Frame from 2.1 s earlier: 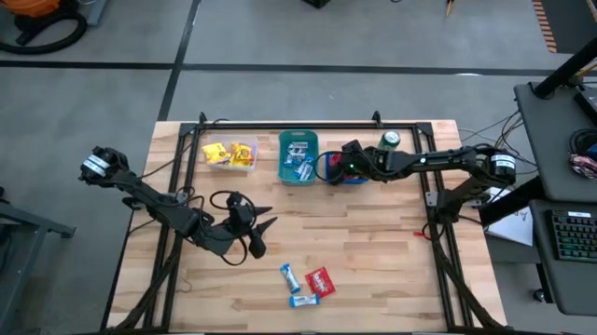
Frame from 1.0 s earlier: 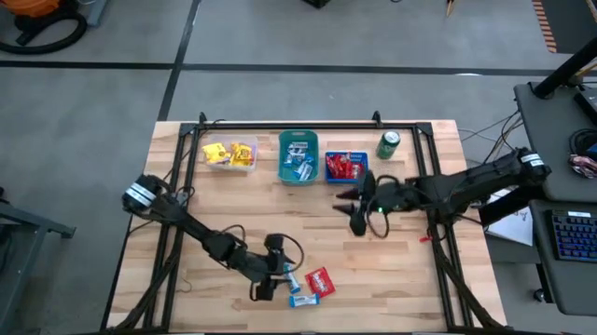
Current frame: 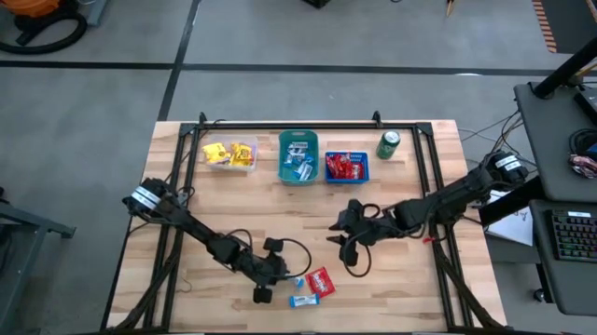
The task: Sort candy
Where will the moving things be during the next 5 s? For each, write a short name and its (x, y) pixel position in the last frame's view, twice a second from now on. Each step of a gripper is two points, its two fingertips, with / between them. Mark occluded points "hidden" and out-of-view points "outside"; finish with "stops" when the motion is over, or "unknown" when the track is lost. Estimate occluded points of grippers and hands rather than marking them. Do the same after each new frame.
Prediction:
blue and white candy bar: (290, 278) (272, 239) (271, 217) (285, 229) (291, 238) (298, 243) (304, 249) (306, 251) (304, 243) (309, 208) (307, 188)
robot's left gripper: (288, 274)/(287, 278) (270, 239)/(270, 241) (269, 216)/(269, 218) (280, 228)/(280, 230) (289, 237)/(289, 239) (302, 245)/(303, 247) (305, 249)/(306, 251) (305, 250)/(306, 252) (299, 241)/(301, 248) (281, 225)/(284, 236) (265, 220)/(270, 230)
robot's right gripper: (327, 238)/(329, 230) (330, 243)/(332, 235) (329, 235)/(331, 227) (320, 244)/(322, 235) (313, 249)/(314, 239) (312, 255)/(312, 242) (312, 254)/(311, 244) (311, 254)/(311, 252) (309, 244)/(309, 242) (307, 210)/(307, 209) (315, 151)/(316, 151)

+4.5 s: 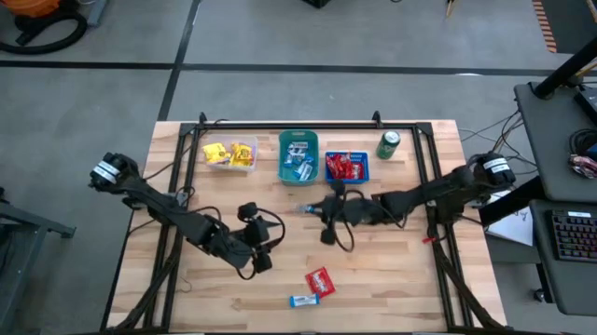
blue and white candy bar: (309, 208) (307, 188) (306, 167) (307, 161) stops
red candy packet: (320, 282) (320, 282) (320, 282) (320, 282) (320, 282) (318, 275) (315, 266) (312, 257) stops
robot's left gripper: (281, 225)/(284, 236) (265, 220)/(270, 230) (266, 220)/(271, 230) (267, 231)/(272, 241) (278, 248)/(282, 258) (286, 271)/(287, 282) (292, 275)/(293, 287) (293, 268)/(295, 280) (297, 252)/(299, 258) (305, 257)/(305, 257) (304, 256)/(304, 256)
robot's right gripper: (307, 210)/(307, 209) (315, 151)/(316, 151) (303, 143)/(307, 138) (301, 140)/(309, 132) (317, 180)/(321, 170) (337, 264)/(335, 253) (326, 283)/(324, 272) (315, 261)/(317, 250) (321, 261)/(324, 252) stops

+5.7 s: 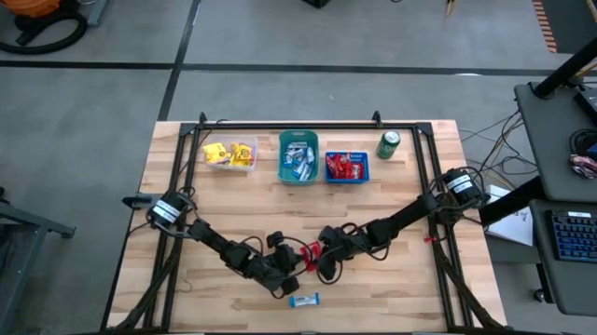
red candy packet: (312, 256) (311, 258) (316, 244) (324, 219) (333, 185) (342, 165) (349, 165) (354, 165) stops
robot's left gripper: (303, 259)/(303, 259) (303, 260)/(303, 260) (297, 263)/(297, 263) (291, 263)/(291, 263) (291, 263)/(291, 263) (290, 263)/(290, 263) (289, 276)/(289, 277) (288, 287)/(288, 300) (297, 289)/(297, 306) (301, 290)/(302, 306) (301, 295)/(301, 301)
robot's right gripper: (312, 262)/(315, 256) (313, 258)/(313, 257) (317, 253)/(317, 253) (333, 200)/(333, 200) (353, 162)/(353, 162) (352, 162)/(356, 160) (349, 157)/(353, 155) (339, 181)/(342, 178) (340, 205)/(342, 200) (340, 211)/(342, 207) (341, 212)/(344, 207)

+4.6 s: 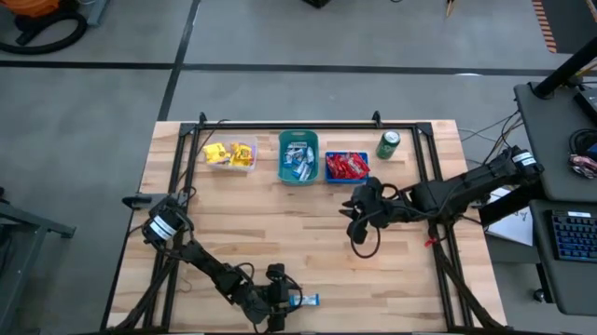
blue and white candy bar: (304, 301) (303, 299) (285, 270) (284, 222) (286, 200) (290, 186) (293, 171) stops
robot's left gripper: (301, 290)/(301, 306) (300, 296)/(300, 300) (281, 270)/(281, 272) (276, 227)/(277, 229) (289, 159)/(290, 162) (291, 153)/(295, 162) (285, 201)/(287, 211) (253, 230)/(253, 233) (234, 211)/(234, 211) (225, 202)/(225, 202) (234, 199)/(234, 199)
robot's right gripper: (340, 211)/(342, 206) (342, 215)/(344, 210) (346, 219)/(348, 214) (343, 221)/(345, 217) (342, 222)/(344, 218) (340, 224)/(342, 219) (328, 234)/(330, 229) (337, 222)/(337, 220) (353, 204)/(353, 201) (364, 197)/(364, 195) (373, 192)/(373, 190)

